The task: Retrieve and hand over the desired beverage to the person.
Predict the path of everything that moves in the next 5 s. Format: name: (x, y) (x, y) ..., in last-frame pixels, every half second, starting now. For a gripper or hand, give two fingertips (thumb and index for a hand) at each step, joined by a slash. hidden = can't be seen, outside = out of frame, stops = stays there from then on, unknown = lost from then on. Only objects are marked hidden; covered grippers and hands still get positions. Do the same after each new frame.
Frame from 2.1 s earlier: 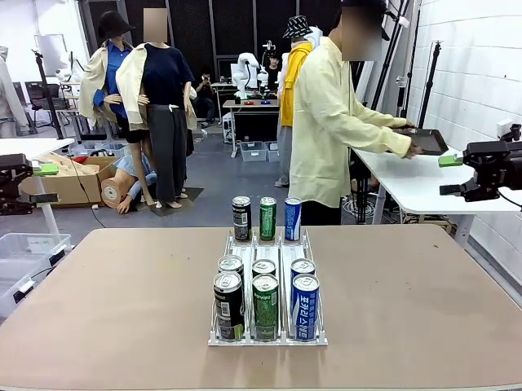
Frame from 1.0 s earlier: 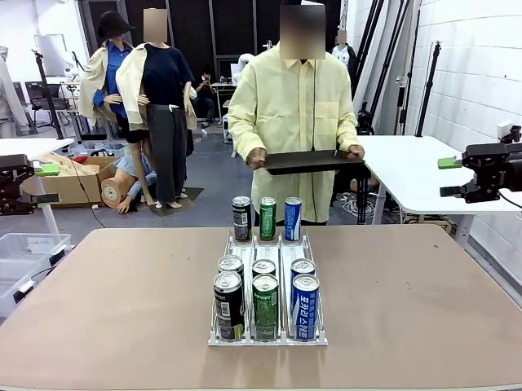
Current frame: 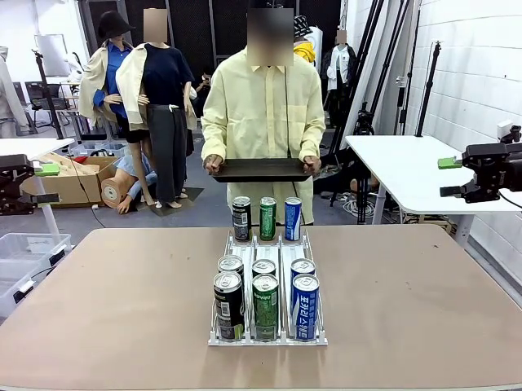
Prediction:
black tray: (262, 170) (259, 171) (267, 170) (269, 170) (266, 172) (266, 173) (268, 175) (271, 176) stops
green soda can: (268, 219) (268, 219) (268, 219) (268, 219) (268, 219) (268, 219) (268, 219) (268, 219) (268, 219) (267, 215) (266, 195)
hand on the left: (216, 167)/(213, 173) (212, 168)/(210, 173) (219, 167)/(217, 173) (222, 167)/(219, 173) (219, 168)/(216, 175) (218, 169)/(215, 176) (233, 169)/(226, 177) (264, 181)/(246, 195) (279, 209)/(255, 222) (277, 212)/(257, 224) (276, 193)/(257, 206)
hand on the right: (308, 164)/(309, 171) (306, 164)/(308, 172) (314, 164)/(316, 170) (316, 165)/(318, 171) (313, 167)/(315, 174) (313, 169)/(315, 176) (315, 171)/(318, 179) (317, 174)/(319, 181) stops

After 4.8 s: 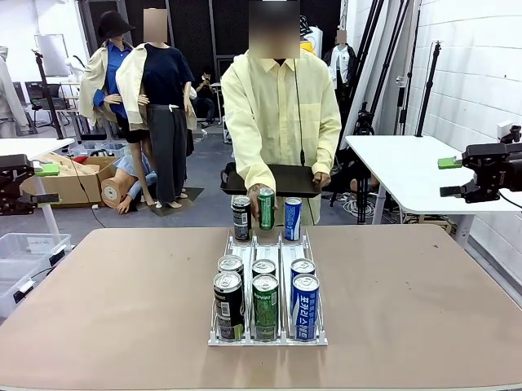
black tray: (272, 180) (272, 180) (272, 180) (273, 180) (273, 180) (273, 180) (274, 181) (274, 181) (274, 181) (269, 181) (260, 181)
green soda can: (266, 209) (266, 175) (265, 157) (266, 147) (266, 154) (265, 186) (266, 216) stops
hand on the left: (276, 207)/(257, 219) (277, 173)/(257, 187) (277, 156)/(256, 166) (277, 146)/(257, 155) (277, 152)/(257, 165) (276, 183)/(256, 196) (276, 213)/(257, 224) (276, 215)/(258, 227) (265, 197)/(258, 206) (229, 181)/(224, 189) (213, 178)/(207, 184)

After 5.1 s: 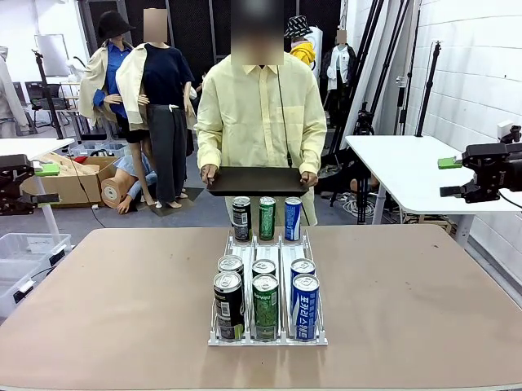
robot's left gripper: (59, 172)/(59, 197) (59, 172)/(59, 197) (84, 164)/(81, 189) (149, 161)/(137, 180) (206, 198)/(186, 201) (241, 222)/(218, 216) (263, 242)/(236, 226) (273, 270)/(245, 250) (277, 282)/(248, 262) stops

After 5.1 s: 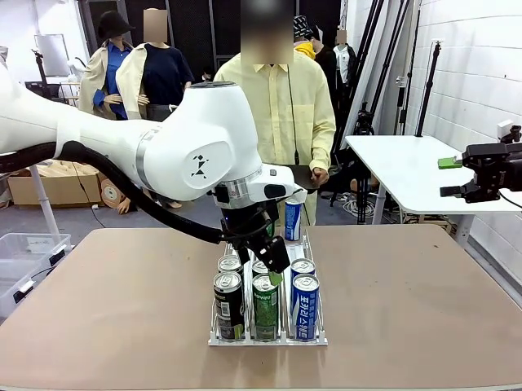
robot's left gripper: (277, 281)/(248, 262) (280, 285)/(251, 266) (288, 294)/(253, 276) (288, 295)/(250, 279) (286, 294)/(248, 279) (285, 292)/(248, 277) (288, 291)/(251, 276) (286, 295)/(251, 279) (289, 298)/(253, 282) (286, 301)/(254, 286) (280, 301)/(258, 291)

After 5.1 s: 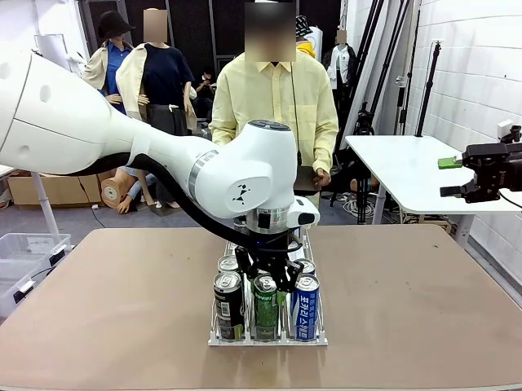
green soda can: (266, 307) (266, 307) (262, 290) (249, 254) (220, 227) (170, 239) (127, 258) (114, 262) stops
green soda can: (264, 290) (264, 290) (265, 289) (265, 295) (265, 307) stops
hand on the right: (318, 175)/(318, 182) (318, 175)/(318, 182) (318, 175)/(318, 182) (318, 174)/(318, 182) (318, 174)/(318, 182) (318, 173)/(318, 182) (318, 173)/(318, 182) (318, 173)/(318, 182) (318, 171)/(318, 180) (322, 165)/(322, 173) (329, 167)/(330, 177)
robot's left gripper: (280, 301)/(258, 291) (280, 301)/(258, 291) (278, 292)/(256, 282) (267, 254)/(245, 245) (244, 217)/(221, 209) (182, 227)/(160, 219) (138, 250)/(117, 241) (126, 255)/(105, 246) stops

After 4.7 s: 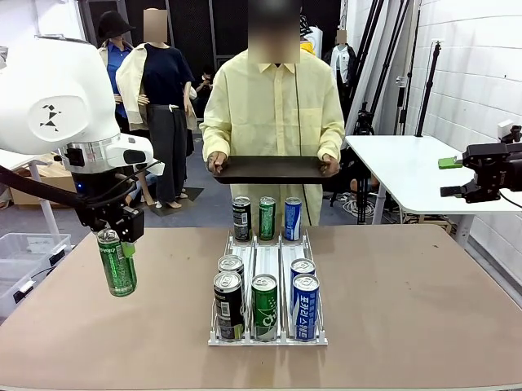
black tray: (272, 169) (272, 180) (270, 198) (270, 212) (269, 207) (263, 206) stops
green soda can: (117, 262) (117, 262) (117, 262) (117, 262) (117, 262) (117, 262) (117, 262) (117, 262) (137, 222) (163, 187) (195, 165)
hand on the left: (219, 165)/(216, 173) (210, 174)/(207, 183) (202, 191)/(196, 199) (199, 206)/(191, 213) (197, 203)/(190, 209) (190, 200)/(182, 206) stops
hand on the right: (325, 161)/(325, 170) (332, 170)/(333, 181) (339, 187)/(342, 196) (343, 201)/(347, 209) (340, 196)/(345, 204) stops
robot's left gripper: (129, 254)/(107, 246) (129, 254)/(107, 246) (129, 254)/(107, 246) (129, 254)/(107, 246) (129, 254)/(107, 246) (129, 254)/(108, 246) (129, 254)/(108, 246) (129, 254)/(108, 246) (135, 223)/(113, 217) (170, 181)/(149, 177) (201, 155)/(180, 152)

